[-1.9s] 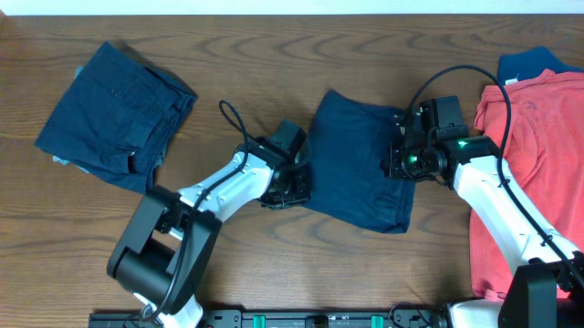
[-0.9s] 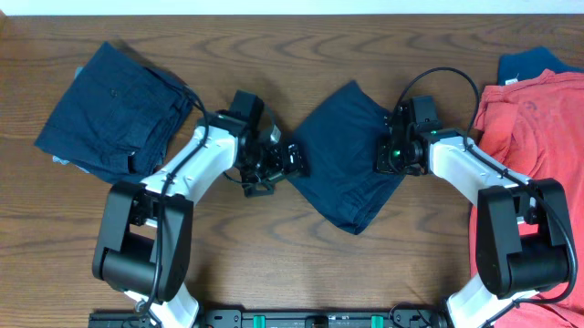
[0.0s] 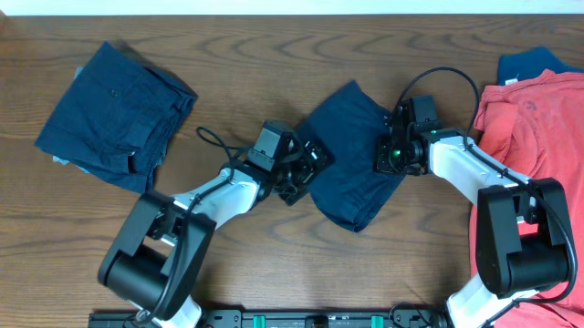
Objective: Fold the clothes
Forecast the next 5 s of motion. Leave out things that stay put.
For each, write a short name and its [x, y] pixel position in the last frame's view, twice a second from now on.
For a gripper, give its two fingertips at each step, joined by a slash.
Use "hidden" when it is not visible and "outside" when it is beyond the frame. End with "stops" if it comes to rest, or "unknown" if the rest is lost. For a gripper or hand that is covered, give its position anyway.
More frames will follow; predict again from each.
folded navy shorts: [350, 155] [354, 153] [356, 159] [241, 89] [121, 82] [113, 92] [113, 102] stops
robot's left gripper: [311, 187]/[335, 160] [331, 170]/[341, 160] [326, 176]/[327, 175] [226, 91]/[227, 90] [116, 85]/[117, 83] [91, 132]/[98, 114] [51, 161]/[65, 128] [89, 135]/[90, 134] [89, 132]/[104, 115] [115, 133]/[168, 127] [112, 160]/[169, 154]
robot's right gripper: [375, 163]/[376, 163] [375, 163]/[376, 163] [383, 170]/[383, 170] [394, 140]/[395, 140] [395, 143]/[395, 143] [394, 143]/[394, 143] [394, 143]/[395, 143] [395, 143]/[397, 143] [398, 143]/[398, 143] [422, 153]/[447, 149] [427, 199]/[481, 184]

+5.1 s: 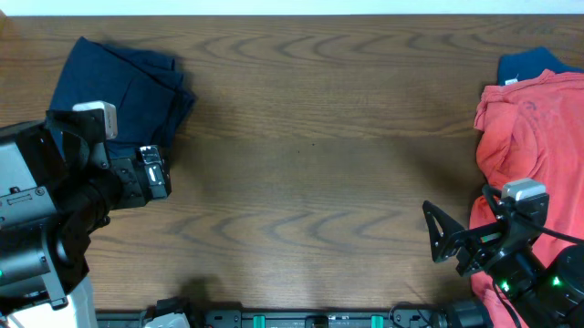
robot's left gripper: [112, 159]/[169, 154] [112, 159]/[169, 154] [112, 160]/[169, 154] [112, 160]/[169, 154] [112, 160]/[169, 154] [112, 160]/[169, 154] [110, 172]/[171, 170] [108, 205]/[175, 208] [129, 211]/[188, 213] [143, 193]/[196, 195] [152, 187]/[201, 188]
robot's right gripper: [427, 201]/[481, 187] [436, 188]/[496, 175] [426, 196]/[481, 187] [413, 190]/[464, 181] stops

